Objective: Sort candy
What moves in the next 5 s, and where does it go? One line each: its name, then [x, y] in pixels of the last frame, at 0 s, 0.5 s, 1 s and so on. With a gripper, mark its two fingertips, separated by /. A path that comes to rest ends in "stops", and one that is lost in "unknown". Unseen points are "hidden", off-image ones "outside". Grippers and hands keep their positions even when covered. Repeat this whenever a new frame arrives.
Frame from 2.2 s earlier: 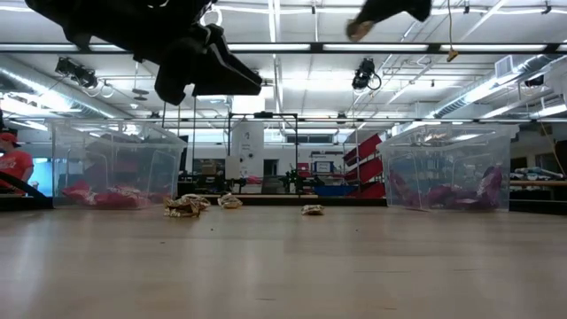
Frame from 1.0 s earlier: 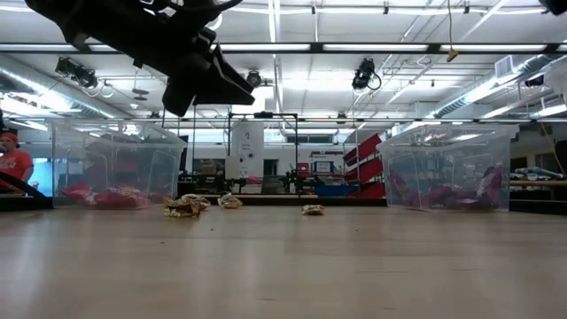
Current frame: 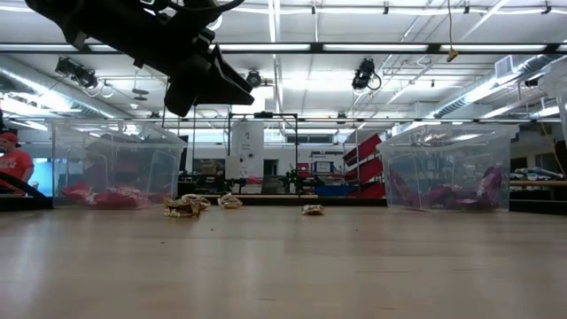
gold-wrapped candy: [182, 207] [182, 207] [182, 207] [182, 207] [182, 207] [182, 207] [182, 207] [183, 207] [185, 207] [208, 164] [243, 92]
robot's left gripper: [252, 90]/[253, 101] [252, 90]/[253, 101] [252, 90]/[253, 101] [257, 93]/[254, 103] [234, 133]/[223, 144] [199, 159]/[185, 172] [172, 190]/[153, 204] [176, 197]/[163, 208] [171, 204]/[167, 207] [180, 197]/[179, 197] [240, 116]/[240, 116]
robot's right gripper: outside outside outside outside outside outside outside outside outside outside [383, 3]/[382, 5]

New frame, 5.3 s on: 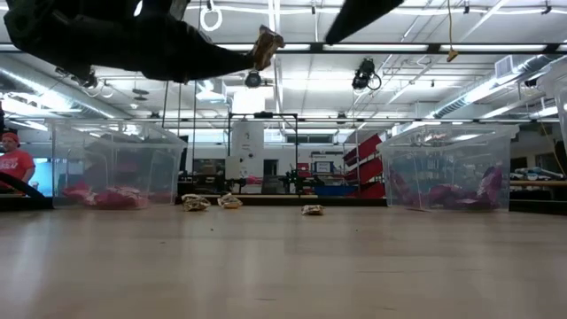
robot's left gripper: [254, 64]/[254, 64] [252, 72]/[252, 72] [254, 63]/[254, 63] [254, 62]/[254, 62] [254, 63]/[254, 63] [254, 70]/[253, 70] [250, 88]/[250, 90] [248, 94]/[249, 96] stops
robot's right gripper: [333, 42]/[333, 42] [280, 24]/[284, 23] [274, 36]/[280, 36] [274, 41]/[278, 41] [275, 41]/[276, 41] [275, 41]/[276, 41] [289, 32]/[289, 33] outside outside outside outside

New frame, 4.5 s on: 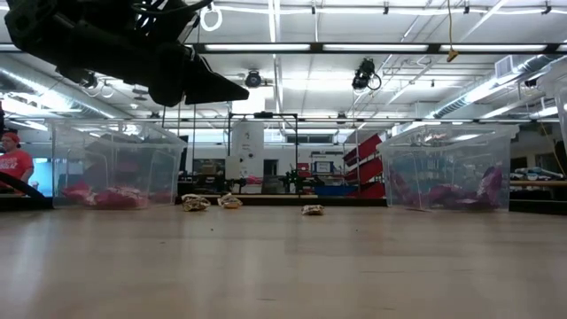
robot's left gripper: [248, 94]/[249, 96] [248, 96]/[248, 98] [247, 97]/[248, 99] [247, 97]/[248, 99] [247, 98]/[247, 100] [247, 98]/[247, 100] [249, 95]/[246, 96] [251, 99]/[249, 98] [268, 114]/[270, 108] [296, 157]/[302, 155] [301, 190]/[309, 192]

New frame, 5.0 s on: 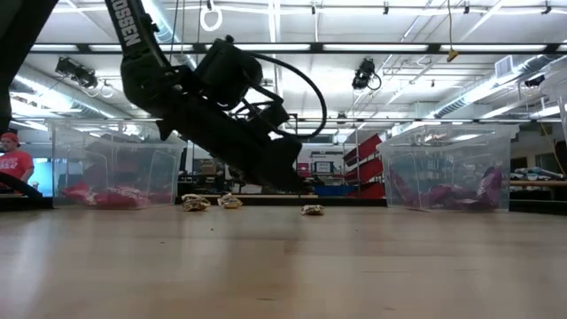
gold-wrapped candy: [313, 210] [313, 210] [313, 210] [314, 210] [315, 209] [315, 209] [315, 209] [315, 209] [316, 208] [319, 205] [322, 203]
robot's left gripper: [301, 190]/[309, 192] [304, 197]/[309, 201] [304, 199]/[309, 203] [300, 211]/[307, 215] [301, 211]/[306, 214] [303, 212]/[303, 212] [312, 191]/[312, 191] [308, 184]/[314, 185] [305, 198]/[317, 198] [309, 205]/[321, 205] [311, 218]/[323, 220]

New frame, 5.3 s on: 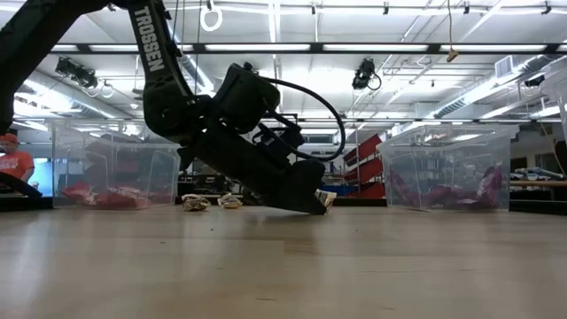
gold-wrapped candy: [323, 201] [337, 187] [353, 128] [359, 99] [364, 76] [363, 77] [362, 79] [370, 74] [399, 49] hidden hidden
robot's left gripper: [315, 221]/[320, 222] [330, 201]/[331, 201] [347, 143]/[348, 143] [359, 103]/[359, 104] [361, 87]/[361, 87] [360, 94]/[360, 95] [360, 91]/[361, 92] [356, 97]/[361, 102] [333, 134]/[339, 148] [327, 134]/[333, 148] [305, 97]/[313, 109]
robot's right gripper: outside outside [385, 19]/[385, 24] [375, 51]/[377, 60] [367, 61]/[371, 71] [368, 62]/[371, 70] [374, 69]/[374, 69] [376, 69]/[376, 69] [437, 16]/[437, 16] outside outside

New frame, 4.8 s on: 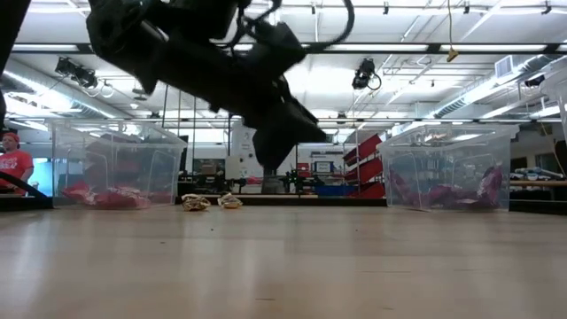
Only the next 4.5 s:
clear plastic bin: [562, 110] [562, 110] [562, 110] [562, 110] [562, 110] [559, 120] [558, 124] [558, 124] [556, 128] [553, 135]
robot's left gripper: [318, 124]/[326, 138] [284, 64]/[287, 69] [248, 48]/[246, 50] [224, 43]/[223, 44] [223, 41]/[222, 41] [223, 41]/[222, 41] [224, 42]/[223, 42] [222, 55]/[220, 56] stops

